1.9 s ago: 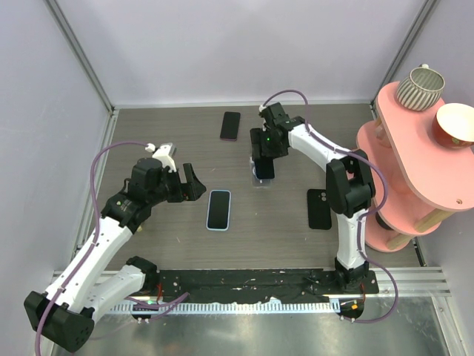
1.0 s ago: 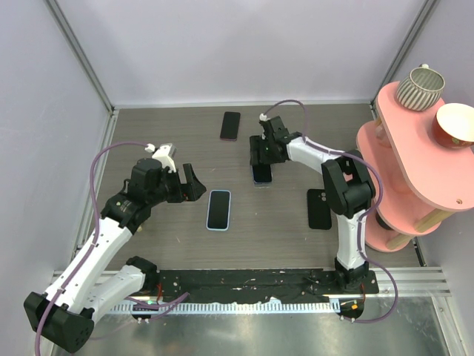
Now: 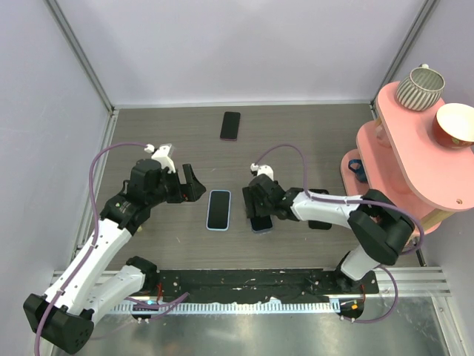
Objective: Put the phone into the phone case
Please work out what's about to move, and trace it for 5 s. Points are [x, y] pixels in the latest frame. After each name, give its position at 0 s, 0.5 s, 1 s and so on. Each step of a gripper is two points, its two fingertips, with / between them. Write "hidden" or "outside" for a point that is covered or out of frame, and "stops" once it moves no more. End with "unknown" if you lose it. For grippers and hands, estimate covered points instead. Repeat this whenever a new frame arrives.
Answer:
black phone: [259, 211] [261, 218] [261, 221] [261, 222] [261, 222] [259, 222] [252, 223] [252, 223] [253, 223] stops
clear phone case: [259, 213] [261, 219] [261, 222] [261, 222] [261, 222] [259, 222] [252, 224] [252, 224] [253, 224] stops
robot's left gripper: [183, 189]/[204, 188] [183, 189]/[205, 188] [184, 189]/[206, 188] [184, 188]/[206, 188] [196, 193]/[217, 193] [213, 201]/[230, 201] [232, 218]/[241, 218] [237, 221]/[243, 221] [243, 221]/[245, 221] stops
robot's right gripper: [249, 210]/[269, 205] [252, 218]/[272, 214] [249, 219]/[269, 212] [252, 223]/[270, 215] [251, 224]/[273, 215] [259, 231]/[274, 226] [258, 232]/[267, 230] [260, 228]/[272, 226] [255, 231]/[269, 229] stops

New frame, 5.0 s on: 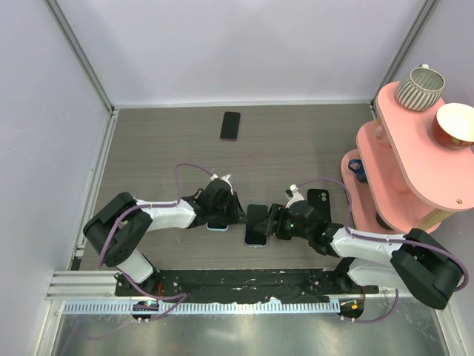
black phone: [256, 225] [258, 225] [258, 225] [258, 225] [257, 224] [254, 219] [250, 207] [247, 209] [248, 213] [248, 214] [249, 210]
clear phone case: [256, 226] [258, 225] [258, 225] [258, 225] [257, 225] [254, 219] [250, 207] [247, 209] [248, 213] [248, 214] [249, 210]
robot's left gripper: [247, 221]/[248, 221] [249, 221]/[250, 221] [249, 221]/[250, 221] [249, 221]/[250, 221] [248, 221]/[250, 221] [242, 202]/[251, 201] [227, 195]/[238, 194] [240, 199]/[242, 199] [242, 203]/[242, 204] [241, 206]/[242, 207] [248, 217]/[248, 217]
robot's right gripper: [255, 228]/[267, 230] [258, 225]/[268, 229] [260, 225]/[268, 228] [262, 226]/[267, 228] [258, 225]/[261, 227] [253, 218]/[255, 218] [252, 210]/[253, 209] [249, 212]/[249, 211] [247, 209]/[248, 206] [250, 206]/[250, 205] [251, 202]/[251, 201]

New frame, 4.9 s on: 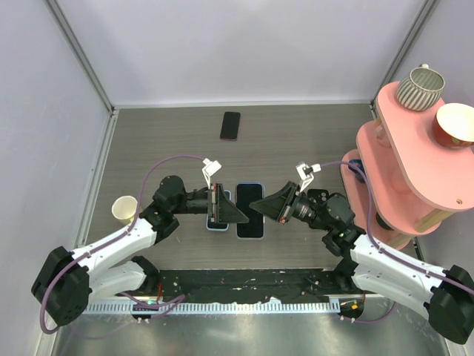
black phone: [250, 211] [249, 208] [249, 211] [249, 212] [250, 217] [253, 230] stops
clear phone case: [250, 211] [249, 208] [249, 211] [249, 212] [250, 217] [253, 230] stops
robot's left gripper: [248, 217]/[248, 218] [248, 215]/[248, 216] [247, 219]/[247, 219] [247, 219]/[247, 220] [246, 219]/[246, 220] [241, 205]/[243, 208] [242, 206]/[243, 206] [236, 202]/[242, 208] [242, 208]/[243, 208] [243, 209]/[243, 209] [239, 206]/[243, 209]
robot's right gripper: [251, 202]/[251, 201] [251, 197]/[253, 194] [250, 188]/[250, 187] [248, 193]/[249, 192] [247, 203]/[248, 202] [250, 219]/[251, 218] [250, 219]/[250, 218] [249, 218]/[249, 216] [248, 217]/[249, 215] [252, 219]/[253, 216] [253, 219]/[254, 218]

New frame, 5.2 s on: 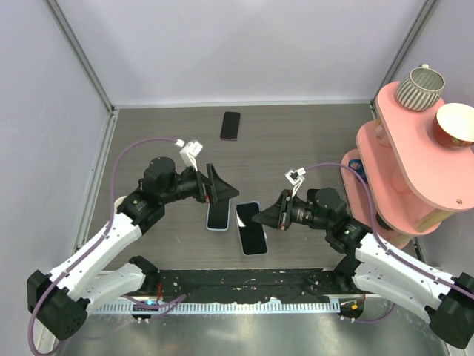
black phone: [251, 228] [247, 219] [245, 210] [246, 212] stops
clear phone case: [251, 228] [247, 219] [245, 210] [247, 212] stops
robot's left gripper: [224, 188]/[238, 191] [192, 183]/[215, 191] [187, 183]/[210, 192] [186, 183]/[209, 192] [185, 183]/[208, 192] [186, 183]/[208, 192] [179, 177]/[205, 182] [209, 131]/[234, 132] [217, 135]/[239, 135] [219, 136]/[240, 136] [220, 135]/[236, 136]
robot's right gripper: [253, 217]/[254, 216] [248, 209]/[251, 208] [248, 201]/[251, 202] [249, 203]/[253, 204] [251, 201]/[262, 207] [270, 183]/[290, 187] [272, 167]/[296, 169] [275, 184]/[299, 185] [274, 191]/[297, 189] stops

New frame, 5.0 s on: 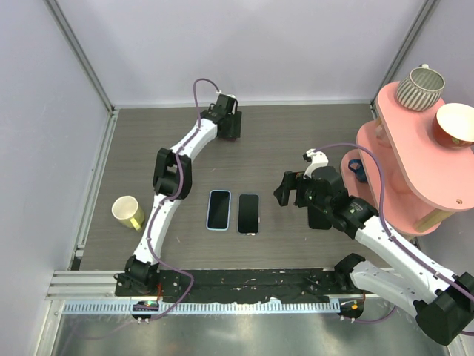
purple-edged phone: [230, 126] [225, 131] [215, 150] [212, 155] [210, 158] [210, 159] [210, 159] [210, 162] [213, 166] [221, 170] [226, 169]
black phone case: [319, 208] [319, 208] [319, 208] [319, 208] [311, 210] [296, 214] [287, 219] stops
robot's left gripper: [219, 135]/[236, 136] [214, 141]/[230, 142] [204, 162]/[221, 163] [201, 167]/[218, 167] [196, 171]/[209, 171] [199, 156]/[219, 156] [198, 163]/[220, 164] [200, 163]/[216, 165] [205, 172]/[221, 172] [213, 176]/[228, 174] [218, 174]/[233, 172]
robot's right gripper: [276, 193]/[299, 190] [278, 195]/[302, 194] [293, 185]/[315, 187] [304, 199]/[316, 200] [303, 201]/[306, 201] [283, 210]/[284, 211] [269, 208]/[284, 211] [266, 185]/[290, 189] [250, 163]/[265, 171] [235, 161]/[244, 168] [232, 163]/[234, 165]

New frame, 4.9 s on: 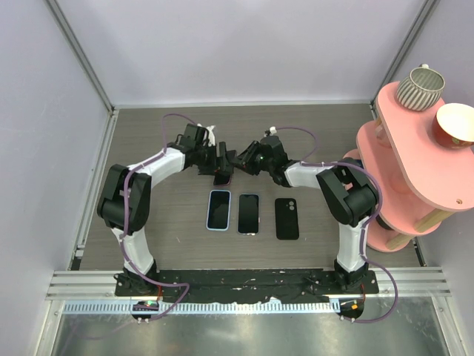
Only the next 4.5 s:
purple-edged phone: [225, 168] [229, 176] [273, 182] [292, 213] [288, 218] [287, 216] [284, 216] [281, 216] stops
black phone case: [287, 219] [287, 219] [287, 219] [286, 219] [283, 219] [281, 218] stops
robot's left gripper: [218, 174]/[232, 171] [218, 178]/[236, 175] [225, 175]/[243, 175] [220, 182]/[240, 182] [220, 184]/[240, 184] [226, 189]/[245, 189] [247, 207]/[252, 207] [263, 223]/[263, 223] stops
robot's right gripper: [232, 162]/[236, 165] [236, 169]/[237, 169] [279, 169]/[280, 170] [294, 205]/[296, 205] [289, 210]/[291, 210] stops

